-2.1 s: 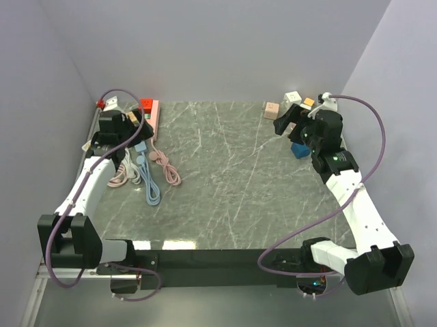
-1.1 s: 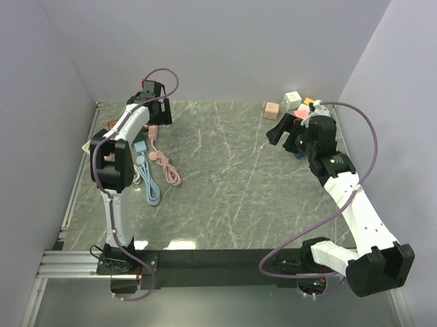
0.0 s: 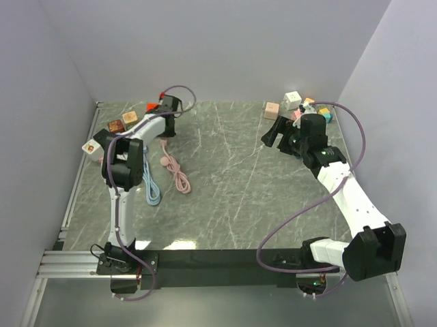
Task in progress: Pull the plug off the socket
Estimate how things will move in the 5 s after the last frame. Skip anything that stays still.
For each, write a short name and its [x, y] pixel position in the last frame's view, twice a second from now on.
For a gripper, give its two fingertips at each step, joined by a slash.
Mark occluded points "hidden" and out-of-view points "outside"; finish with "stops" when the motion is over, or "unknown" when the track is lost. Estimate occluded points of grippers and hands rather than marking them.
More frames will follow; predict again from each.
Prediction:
pink power strip: [164, 123] [200, 169] [218, 187] [218, 188] [217, 188] [215, 185] [212, 179] [211, 173] [209, 171] [207, 171] [204, 170]
red cube plug: [153, 109] [195, 148] [214, 167] [213, 168] [212, 168] [207, 164] [207, 157] [208, 150] [205, 150] [199, 151] [199, 149]
small mint green plug: hidden hidden hidden [209, 181] [208, 181] [205, 177] [205, 171] [207, 162] [205, 161] [202, 161] [201, 160]
small salmon plug: hidden hidden hidden [207, 191] [206, 190] [204, 186] [204, 179] [207, 169] stops
robot's left gripper: [162, 137]/[168, 137] [198, 181]/[204, 182] [197, 202]/[219, 204] [166, 158]/[187, 148] [161, 174]/[180, 163] [163, 180]/[182, 168] [183, 185]/[196, 178] [195, 190]/[205, 182] [205, 185]/[210, 174] [210, 187]/[212, 177] [209, 184]/[211, 179]
robot's right gripper: [262, 138]/[281, 144] [262, 140]/[280, 149] [248, 142]/[268, 148] [214, 167]/[235, 171] [213, 175]/[232, 180] [213, 175]/[219, 177] [213, 168]/[217, 171] [213, 163]/[214, 168] [210, 163]/[211, 169] [206, 163]/[207, 168] [205, 161]/[206, 167]

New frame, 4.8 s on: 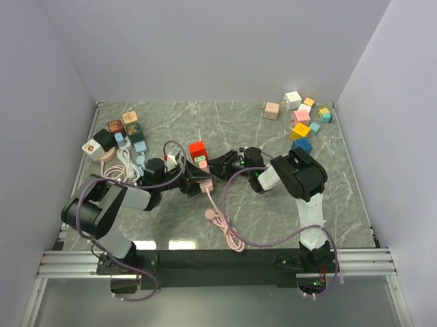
pink power strip: [203, 171] [204, 170] [196, 172] [194, 174] [194, 175] [194, 175] [201, 170] [206, 173] [206, 175] [205, 172] [204, 169]
red cube plug: [198, 151] [201, 148] [202, 151] [200, 152] [200, 153] [201, 154] [211, 149] [218, 153] [221, 156] [223, 152] [244, 137]
small mint green plug: [200, 160] [203, 160] [203, 163] [201, 166] [201, 167] [201, 167] [208, 163] [214, 166] [214, 168] [212, 165] [211, 162]
small salmon plug: [203, 167] [206, 167] [203, 172] [202, 175] [203, 175] [203, 176] [208, 172] [212, 175] [213, 177] [212, 174] [210, 171]
robot's left gripper: [208, 187]/[212, 176] [208, 186]/[209, 181] [195, 188]/[200, 184] [194, 189]/[199, 186] [195, 190]/[200, 187] [196, 190]/[200, 187] [197, 194]/[202, 191] [202, 185]/[207, 183] [203, 189]/[207, 187] [207, 183]/[211, 181] [201, 184]/[205, 181]
robot's right gripper: [205, 162]/[206, 168] [206, 156]/[210, 173] [211, 136]/[228, 145] [205, 162]/[223, 167] [197, 156]/[215, 162] [194, 152]/[208, 157] [201, 155]/[212, 159] [219, 150]/[229, 158] [214, 151]/[226, 157] [223, 147]/[234, 155] [233, 135]/[244, 143]

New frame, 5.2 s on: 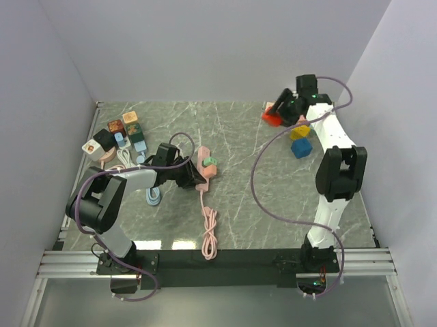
pink power strip: [203, 168] [203, 168] [203, 166] [203, 166] [203, 166] [203, 166] [208, 160] [214, 155] [206, 161] [202, 161] [201, 161]
red cube plug: [272, 118] [287, 114] [287, 116] [282, 123] [282, 123] [282, 123] hidden hidden [282, 123] stops
small mint green plug: [210, 161] [210, 160] [210, 159] [210, 159] [210, 159] [210, 159] [216, 154] [226, 147] [245, 136] hidden [287, 109]
small salmon plug: [210, 170] [210, 169] [210, 168] [210, 168] [210, 168] [210, 168] [214, 163] [219, 158] [211, 162] stops
robot's left gripper: [201, 184]/[205, 181] [201, 183]/[205, 180] [202, 181]/[207, 178] [202, 181]/[207, 178] [202, 181]/[207, 178] [202, 181]/[207, 178] [203, 181]/[207, 178] [210, 169]/[213, 167] [201, 174]/[205, 171] stops
robot's right gripper: [267, 114]/[277, 124] [285, 111]/[294, 120] [283, 102]/[295, 116] [255, 111]/[272, 121] [211, 152]/[228, 158] [204, 160]/[217, 165] [208, 158]/[216, 162] [222, 146]/[229, 151] [224, 138]/[233, 142] [284, 106]/[291, 113] [288, 111]/[294, 119]

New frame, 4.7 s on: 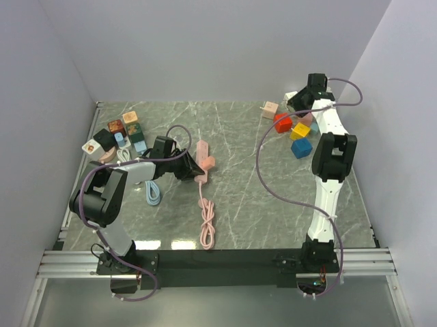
small salmon plug: [208, 163] [208, 163] [208, 163] [208, 163] [208, 163] [214, 159] [242, 133] [284, 109] [292, 112] [292, 116] hidden
robot's left gripper: [200, 176]/[204, 173] [199, 176]/[204, 173] [200, 176]/[204, 173] [200, 175]/[204, 172] [200, 176]/[204, 173] [202, 174]/[206, 171] [199, 177]/[203, 174] [199, 177]/[203, 174] [200, 176]/[205, 173] [201, 175]/[206, 172] [209, 175]/[213, 172]
robot's right gripper: [288, 105]/[294, 112] [286, 102]/[296, 117] [252, 115]/[268, 126] [213, 149]/[230, 157] [203, 166]/[210, 169] [208, 164]/[213, 166] [245, 125]/[250, 129] [282, 106]/[286, 111] [289, 111]/[292, 116] [286, 101]/[296, 117] [253, 117]/[271, 127]

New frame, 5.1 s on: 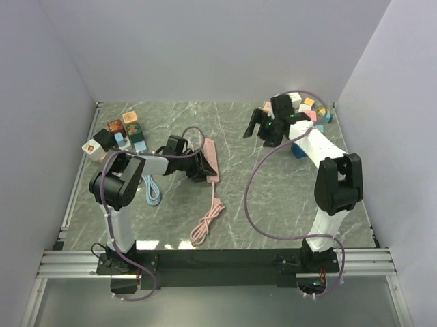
pink power strip: [211, 160] [207, 161] [206, 161] [263, 176] [312, 193] [339, 213] stops
light blue power strip: [137, 138] [137, 138] [137, 138] [137, 138] [137, 138] [137, 138] [137, 138] [137, 138] [142, 139] [177, 149] [211, 168]
tan cube plug: [130, 119] [130, 119] [130, 119] [130, 119] [130, 119] [130, 119] hidden hidden hidden hidden [215, 149]
dark green cube plug: [135, 132] [135, 132] [135, 132] [135, 132] [135, 132] [135, 132] hidden [135, 132] [141, 134] [177, 145] [211, 163]
robot's left gripper: [211, 179]/[217, 174] [192, 186]/[208, 175] [164, 177]/[180, 161] [161, 182]/[178, 167] [169, 183]/[186, 170] [172, 182]/[189, 169] [150, 148]/[165, 133] [126, 127]/[144, 115] [129, 132]/[144, 127] [179, 147]/[192, 147] [204, 171]/[221, 170]
robot's right gripper: [245, 136]/[263, 144] [216, 151]/[236, 153] [195, 162]/[215, 161] [253, 176]/[263, 181] [306, 191]/[311, 201] [329, 203]/[334, 223] [300, 169]/[311, 189] [252, 156]/[270, 166] [249, 153]/[267, 162] [246, 143]/[265, 150] [243, 148]/[263, 156]

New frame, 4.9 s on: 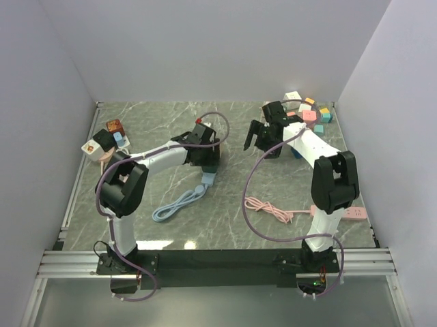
tan cube plug: [214, 149] [215, 149] [216, 149] [217, 149] [218, 149] [218, 151] [222, 147] [243, 136] [268, 117] [286, 108] [294, 108]
robot's left gripper: [204, 165]/[219, 165] [196, 177]/[217, 172] [174, 178]/[193, 167] [179, 180]/[198, 171] [212, 163]/[212, 163] [220, 164]/[220, 164] [222, 163]/[222, 163] [222, 157]/[222, 157] [222, 155]/[222, 155] [218, 157]/[218, 157] [215, 158]/[215, 158]
robot's right gripper: [245, 150]/[264, 157] [228, 135]/[248, 142] [204, 145]/[225, 151] [208, 151]/[222, 155] [207, 155]/[220, 157] [208, 155]/[222, 158] [215, 150]/[230, 153] [220, 139]/[234, 144] [270, 110]/[280, 119] [284, 102]/[288, 115] [288, 100]/[294, 118]

